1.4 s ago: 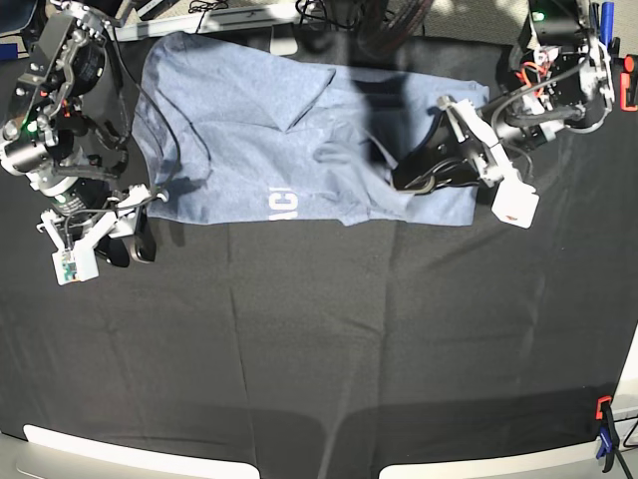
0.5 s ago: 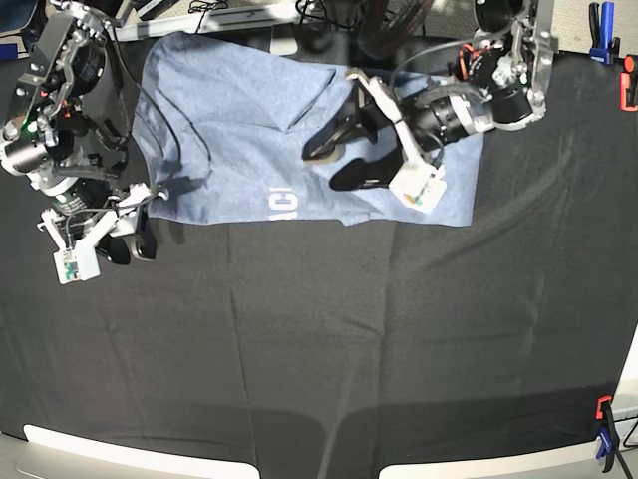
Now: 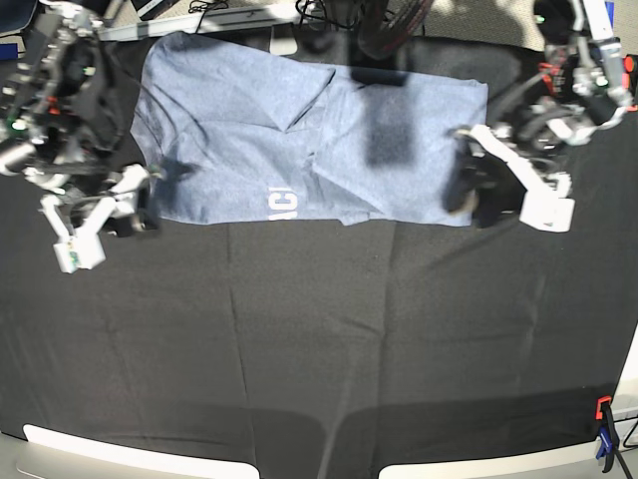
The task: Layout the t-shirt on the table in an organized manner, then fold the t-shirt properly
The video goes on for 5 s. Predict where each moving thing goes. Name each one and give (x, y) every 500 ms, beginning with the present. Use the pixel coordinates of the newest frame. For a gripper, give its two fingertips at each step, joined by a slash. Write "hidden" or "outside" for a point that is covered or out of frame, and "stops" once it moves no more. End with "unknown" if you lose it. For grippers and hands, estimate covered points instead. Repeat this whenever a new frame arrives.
robot's left gripper: (474, 217)/(447, 204) (486, 221)/(460, 208) (486, 221)/(460, 209) (486, 221)/(460, 208) (487, 220)/(460, 208) stops
robot's right gripper: (149, 230)/(129, 234) (117, 171)/(81, 174) (138, 145)/(108, 145) (182, 151)/(151, 155) (148, 149)/(118, 149) (126, 144)/(97, 140) (156, 141)/(131, 139) (180, 140)/(154, 140) (179, 143)/(158, 144) (194, 137)/(182, 139) (177, 147)/(176, 147)

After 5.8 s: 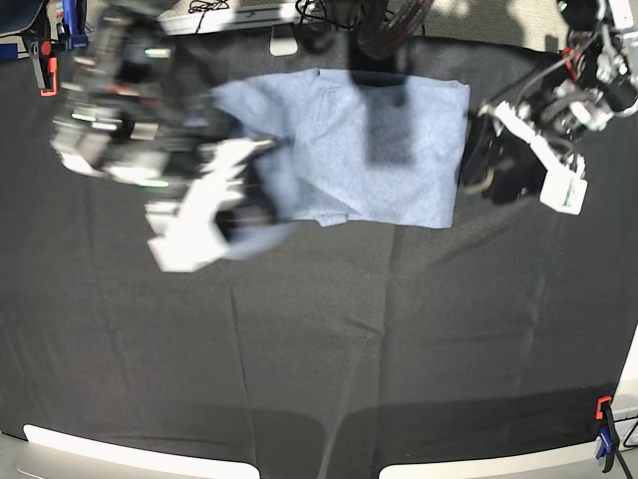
blue t-shirt: (335, 156) (363, 159) (383, 158) (385, 154) stops
robot's left gripper: (494, 194)/(469, 180) (539, 184)/(514, 173) stops
robot's right gripper: (289, 223)/(287, 225) (413, 221)/(411, 223) (461, 202)/(460, 204) (542, 198)/(529, 219) (451, 224)/(431, 245) (319, 221)/(294, 234) (327, 198)/(305, 209) (353, 180)/(333, 191) (430, 170)/(430, 170) (492, 131)/(492, 131) (451, 153)/(436, 177)

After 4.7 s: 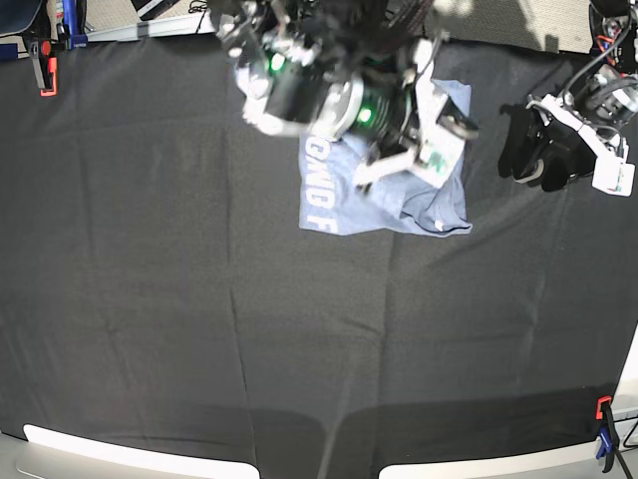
blue t-shirt: (385, 153) (385, 153) (385, 152) (392, 147) (388, 147) (388, 147) (388, 147) (395, 158) (401, 170) (407, 180) (406, 180)
robot's left gripper: (542, 183)/(518, 174) (540, 186)/(517, 176) (540, 186)/(517, 176) (540, 186)/(517, 176) (535, 184)/(522, 178) (479, 124)/(479, 124) (424, 55)/(424, 55) (453, 95)/(453, 95) (461, 183)/(461, 183) (465, 238)/(465, 238) (505, 238)/(505, 238)
robot's right gripper: (488, 143)/(480, 158) (452, 146)/(437, 169) (468, 128)/(467, 128) (513, 95)/(509, 105) (511, 132)/(496, 159) (345, 270)/(345, 270) (333, 279)/(333, 280) (339, 252)/(339, 253) (331, 188)/(331, 189) (378, 138)/(378, 139) (348, 171)/(347, 171)

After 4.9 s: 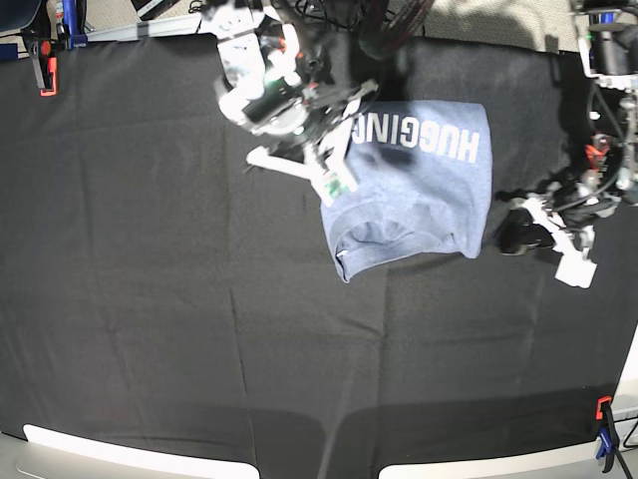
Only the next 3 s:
robot's left gripper: (499, 243)/(499, 243) (546, 217)/(546, 217) (571, 148)/(571, 148) (574, 78)/(574, 78) (562, 25)/(562, 25) outside outside
robot's right gripper: (353, 160)/(352, 161) (323, 189)/(323, 190) (253, 129)/(252, 129) (248, 69)/(247, 69) outside outside outside

